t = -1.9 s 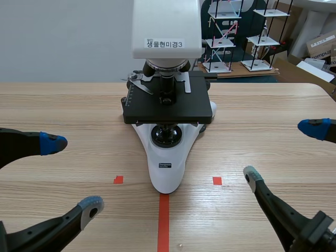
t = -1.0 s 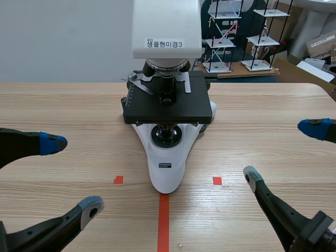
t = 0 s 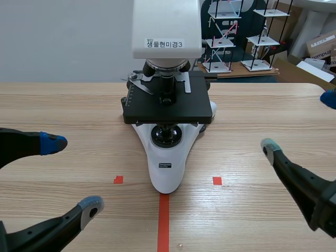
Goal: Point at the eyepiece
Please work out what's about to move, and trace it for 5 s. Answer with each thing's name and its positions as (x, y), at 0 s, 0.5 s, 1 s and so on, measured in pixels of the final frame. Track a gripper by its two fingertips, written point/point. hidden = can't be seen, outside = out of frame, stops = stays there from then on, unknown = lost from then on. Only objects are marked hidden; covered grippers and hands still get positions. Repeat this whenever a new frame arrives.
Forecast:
right gripper: (321, 98)/(265, 141) (332, 28)/(304, 58) outside outside outside outside outside outside outside outside outside

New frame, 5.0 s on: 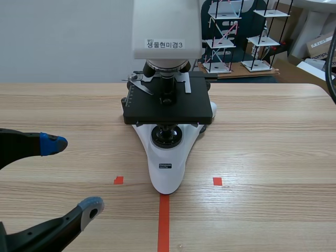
right gripper: outside outside outside outside outside outside outside (335, 46)/(283, 71) (335, 87)/(275, 107) (335, 105)/(270, 121) (320, 126)/(259, 148)

